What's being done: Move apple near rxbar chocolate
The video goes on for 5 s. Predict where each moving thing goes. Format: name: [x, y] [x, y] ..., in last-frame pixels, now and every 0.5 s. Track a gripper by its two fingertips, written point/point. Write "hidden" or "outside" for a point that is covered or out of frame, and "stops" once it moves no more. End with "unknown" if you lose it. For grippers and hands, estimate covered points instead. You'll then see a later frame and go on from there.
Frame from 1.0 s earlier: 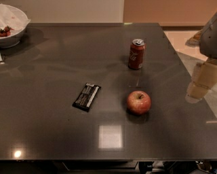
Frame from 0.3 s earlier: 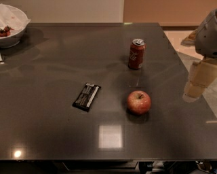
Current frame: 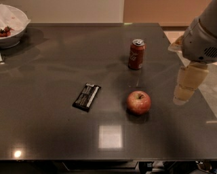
red apple: [139, 103] [139, 103] [139, 103] [139, 103] [139, 103] [138, 102] [137, 101] [127, 96] [118, 93] [110, 92] [106, 93]
robot gripper: [179, 103]/[169, 48] [168, 115]/[154, 62] [160, 126]/[144, 75] [154, 132]/[139, 81] [147, 131]/[135, 86] [141, 126]/[132, 90] [136, 116]/[131, 92] [127, 110]/[122, 87] [116, 107]/[113, 84] [109, 107]/[106, 83] [105, 107]/[102, 84]

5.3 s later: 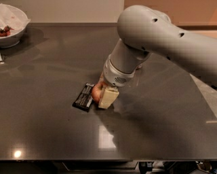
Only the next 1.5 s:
robot gripper: [102, 107]/[99, 84] [101, 108]/[98, 84] [106, 111]/[100, 77] [111, 114]/[102, 69]

